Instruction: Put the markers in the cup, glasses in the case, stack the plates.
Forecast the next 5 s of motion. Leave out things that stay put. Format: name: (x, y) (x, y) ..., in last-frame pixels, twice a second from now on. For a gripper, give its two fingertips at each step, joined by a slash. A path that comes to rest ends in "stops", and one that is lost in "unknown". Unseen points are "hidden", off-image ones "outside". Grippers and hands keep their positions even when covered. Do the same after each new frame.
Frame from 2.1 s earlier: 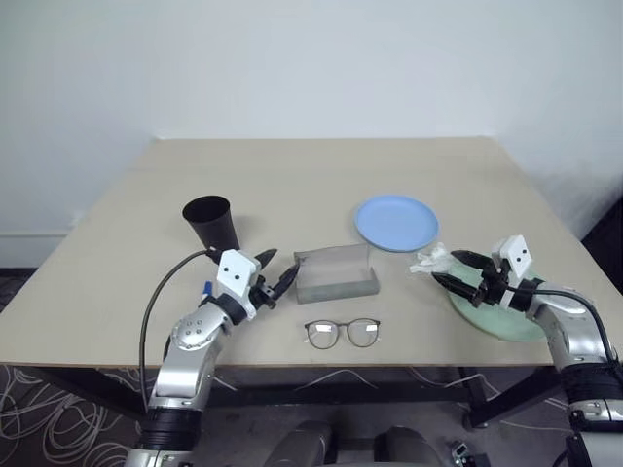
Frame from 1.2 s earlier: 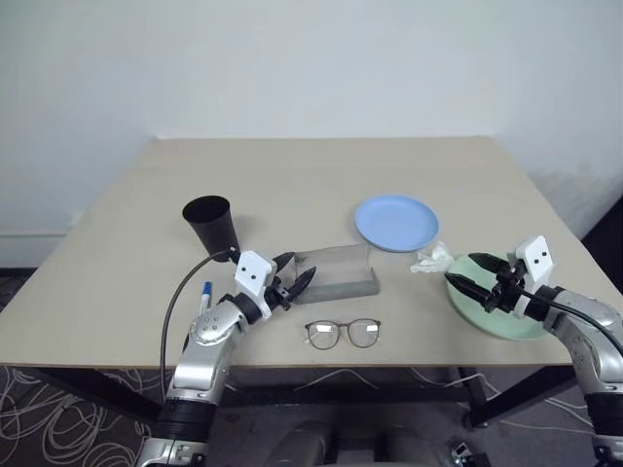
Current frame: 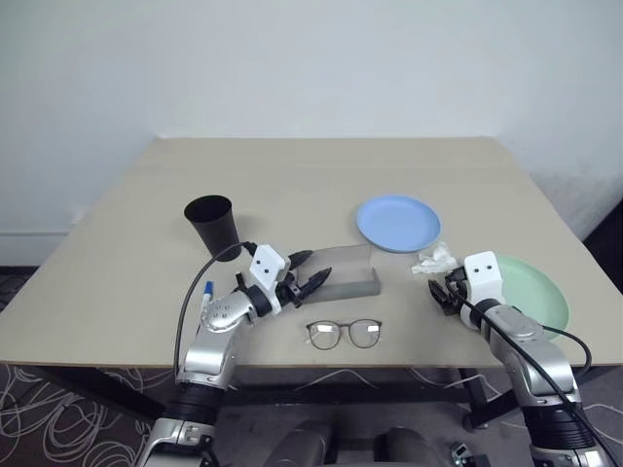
green plate: (513, 297) (514, 295) (515, 292) (515, 269) (480, 196) (443, 204) (407, 213) (385, 218) stops
crumpled white tissue: (432, 259) (432, 259) (432, 259) (431, 259) (428, 258) (426, 257) (424, 256) (422, 256) (419, 254) (417, 252) (402, 227)
right gripper: (461, 275)/(428, 280) (466, 278)/(439, 282) (472, 277)/(465, 281) (473, 261)/(467, 265) (444, 210)/(439, 216) (424, 203)/(418, 213) (405, 196)/(397, 210) (410, 206)/(401, 221) (417, 227)/(411, 236) (423, 247)/(421, 251) (408, 219)/(405, 223)

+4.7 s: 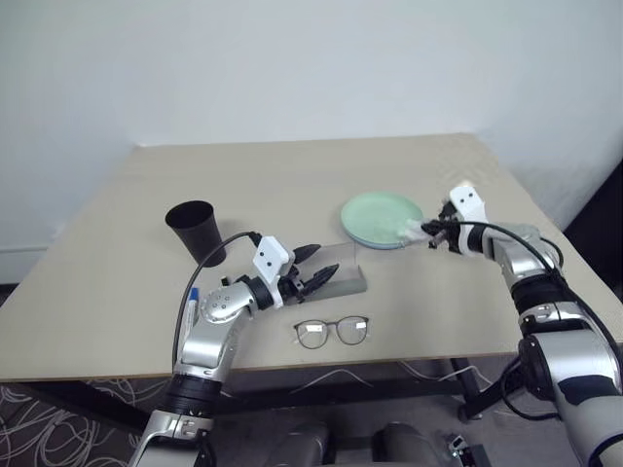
crumpled white tissue: (415, 231) (393, 225) (395, 224) stops
dark-framed eyeglasses: (333, 332) (333, 332) (333, 332) (333, 332) (333, 332) (333, 332) (333, 331) (334, 331) (333, 328) (338, 325) (345, 313)
left gripper: (321, 245)/(340, 265) (320, 246)/(339, 266) (323, 252)/(339, 272) (329, 268)/(338, 290) (335, 293)/(334, 318) (336, 308)/(332, 332) (337, 315)/(334, 332) (338, 320)/(336, 325) (338, 318)/(336, 323) (341, 315)/(339, 319) (343, 282)/(341, 286)
right gripper: (422, 225)/(421, 228) (398, 216)/(395, 220) (398, 230)/(390, 248) (397, 240)/(386, 268) (394, 246)/(384, 275) (392, 255)/(382, 285) (394, 263)/(386, 293) (393, 265)/(386, 295) (392, 280)/(390, 312) (392, 282)/(390, 314) (398, 274)/(393, 306)

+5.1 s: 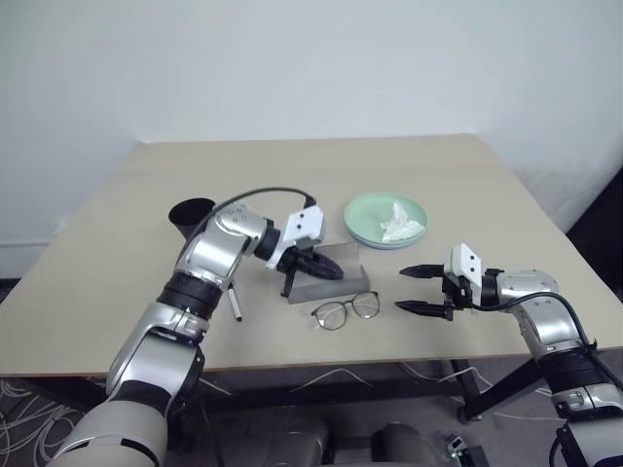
dark-framed eyeglasses: (347, 310) (347, 313) (348, 314) (351, 315) (353, 315) (355, 306) (341, 263) (326, 259) (328, 269) stops
left gripper: (344, 273)/(342, 278) (347, 280)/(344, 296) (350, 290)/(347, 308) (354, 300)/(351, 311) (358, 309)/(356, 313) (357, 297)/(355, 301) (345, 255)/(343, 259) (329, 251)/(327, 255) (331, 262)/(329, 265) (330, 257)/(331, 275) (328, 221)/(329, 233)

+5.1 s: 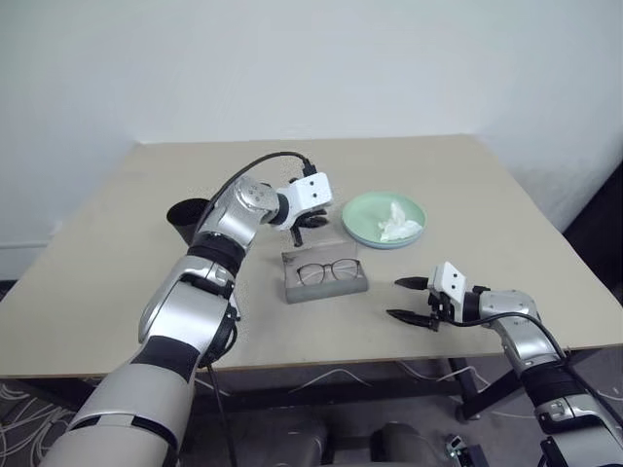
grey glasses case: (324, 273) (326, 275) (326, 283) (326, 283) (326, 283) (326, 283) (326, 283) (326, 283) (328, 283) stops
left gripper: (327, 212)/(328, 222) (326, 246)/(327, 250) (338, 265)/(339, 269) (322, 244)/(324, 248) (270, 238)/(277, 242) (226, 248)/(248, 253) (220, 272)/(245, 272) (227, 287)/(234, 287) (213, 248)/(227, 247) (195, 198)/(218, 197) (180, 159)/(214, 158)
right gripper: (394, 282)/(386, 311) (393, 281)/(386, 310) (393, 281)/(384, 311) (390, 281)/(381, 310) (386, 277)/(379, 306) (382, 278)/(375, 307) (385, 277)/(378, 307) stops

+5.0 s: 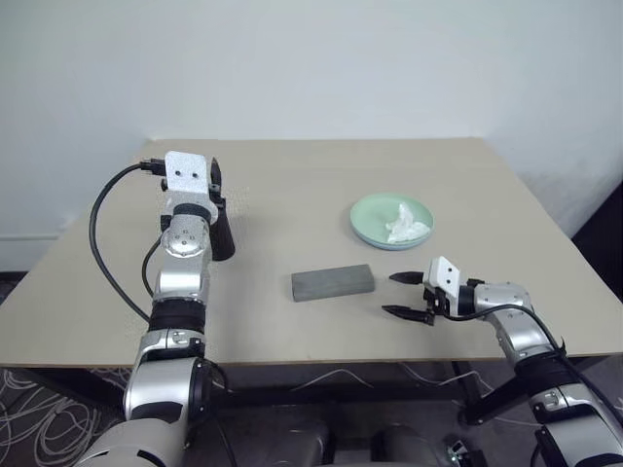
blue and white marker: hidden hidden hidden hidden hidden (197, 313) (210, 261) (220, 148) hidden hidden hidden
left gripper: (180, 159)/(214, 158) (179, 193)/(215, 193) (179, 228)/(216, 229) (175, 260)/(214, 262) (182, 276)/(207, 278) (188, 293)/(200, 293) (206, 242)/(213, 242) (218, 128)/(226, 127) (212, 130)/(227, 133) (220, 128)/(244, 138) (228, 127)/(260, 143)
right gripper: (388, 277)/(382, 306) (388, 277)/(381, 306) (387, 277)/(380, 306) (386, 276)/(379, 306) (386, 276)/(378, 306) (386, 276)/(378, 306) (386, 276)/(378, 305) (386, 275)/(378, 305) (387, 269)/(379, 298) (389, 264)/(381, 293) (391, 259)/(382, 288)

